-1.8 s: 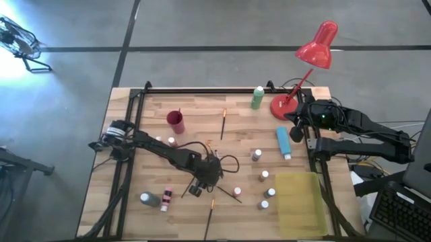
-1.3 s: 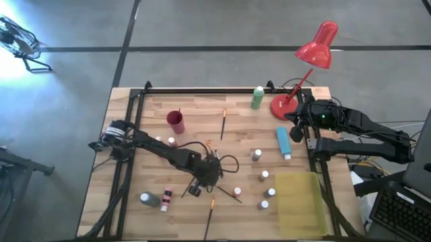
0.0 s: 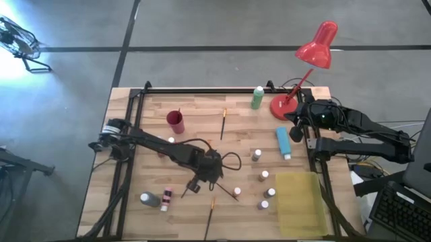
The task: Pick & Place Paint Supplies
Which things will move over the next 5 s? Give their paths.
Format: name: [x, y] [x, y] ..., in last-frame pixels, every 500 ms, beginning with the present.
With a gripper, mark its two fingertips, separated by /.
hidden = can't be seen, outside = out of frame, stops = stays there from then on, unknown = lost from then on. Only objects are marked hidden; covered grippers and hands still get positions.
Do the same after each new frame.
black-handled paintbrush: [224, 190] [215, 175] [206, 158] [195, 141] [182, 123] [172, 110] hidden hidden hidden hidden hidden
robot's left gripper: [210, 178]/[210, 178] [206, 168]/[206, 168] [197, 142]/[197, 142] [190, 128]/[190, 128] [174, 110]/[174, 110] [159, 106]/[159, 106] [153, 106]/[153, 106] [153, 111]/[153, 111] [161, 114]/[161, 114] [171, 114]/[171, 114] [172, 114]/[172, 114]

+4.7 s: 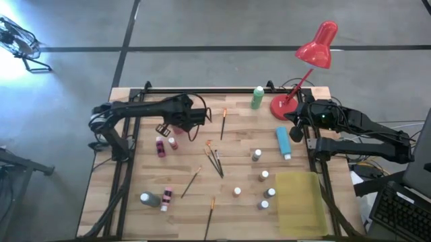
robot's left gripper: [172, 114]/[172, 114] [173, 113]/[172, 114] [174, 112]/[172, 115] [185, 99]/[184, 104] [189, 88]/[188, 94] [192, 81]/[193, 86] [193, 82]/[195, 88] [191, 91]/[193, 96] [193, 102]/[195, 108] [200, 116]/[201, 122] [200, 129]/[201, 134]

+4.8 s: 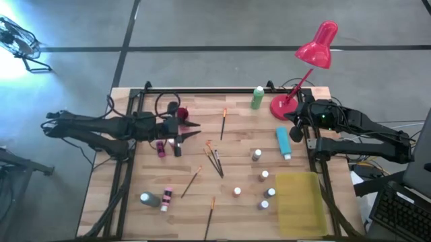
robot's right gripper: [283, 115]/[283, 115] [283, 115]/[283, 115] [281, 113]/[281, 113] [275, 100]/[275, 100] [295, 124]/[296, 123] [291, 144]/[297, 142] [284, 152]/[292, 149] [284, 157]/[292, 155] [285, 160]/[292, 158] [281, 157]/[288, 156] [284, 157]/[288, 156]

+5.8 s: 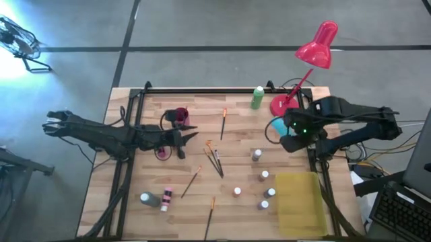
light blue paint bottle: [286, 132] [279, 155] [300, 176] [310, 196] [307, 214] [310, 220] [317, 220] [319, 220] [319, 222] stops
robot's right gripper: [292, 152]/[296, 150] [291, 171]/[294, 170] [310, 191]/[315, 189] [331, 215]/[337, 212] [323, 231]/[327, 226] [331, 232]/[333, 227] [338, 231]/[340, 226] [342, 230]/[344, 225] [339, 234]/[341, 228] stops

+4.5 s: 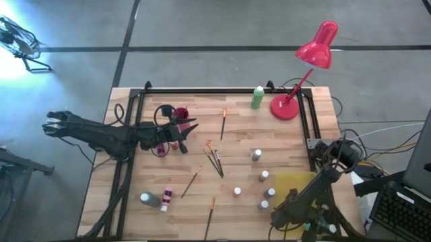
robot's right gripper: [337, 237]/[339, 231] [338, 236]/[340, 231] [338, 236]/[341, 227] [340, 235]/[342, 228] [336, 238]/[339, 230] [314, 226]/[317, 220] [292, 206]/[292, 205] [306, 223]/[306, 223] [309, 221]/[309, 221] [314, 226]/[314, 226] [305, 212]/[305, 212]

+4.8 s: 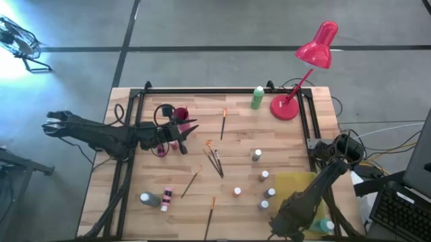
green paint bottle: [257, 98] [257, 98] [257, 98] [257, 98] [257, 98] [257, 98] [257, 98] [258, 98] [255, 102] [251, 117] [256, 136]
robot's right gripper: [311, 224]/[311, 224] [281, 189]/[281, 189] [248, 154]/[248, 154] [253, 123]/[253, 123] [260, 106]/[260, 106] [259, 96]/[264, 93] [255, 90]/[261, 86] [255, 88]/[259, 85] [251, 91]/[253, 89] [250, 108]/[250, 105] [258, 127]/[255, 123]

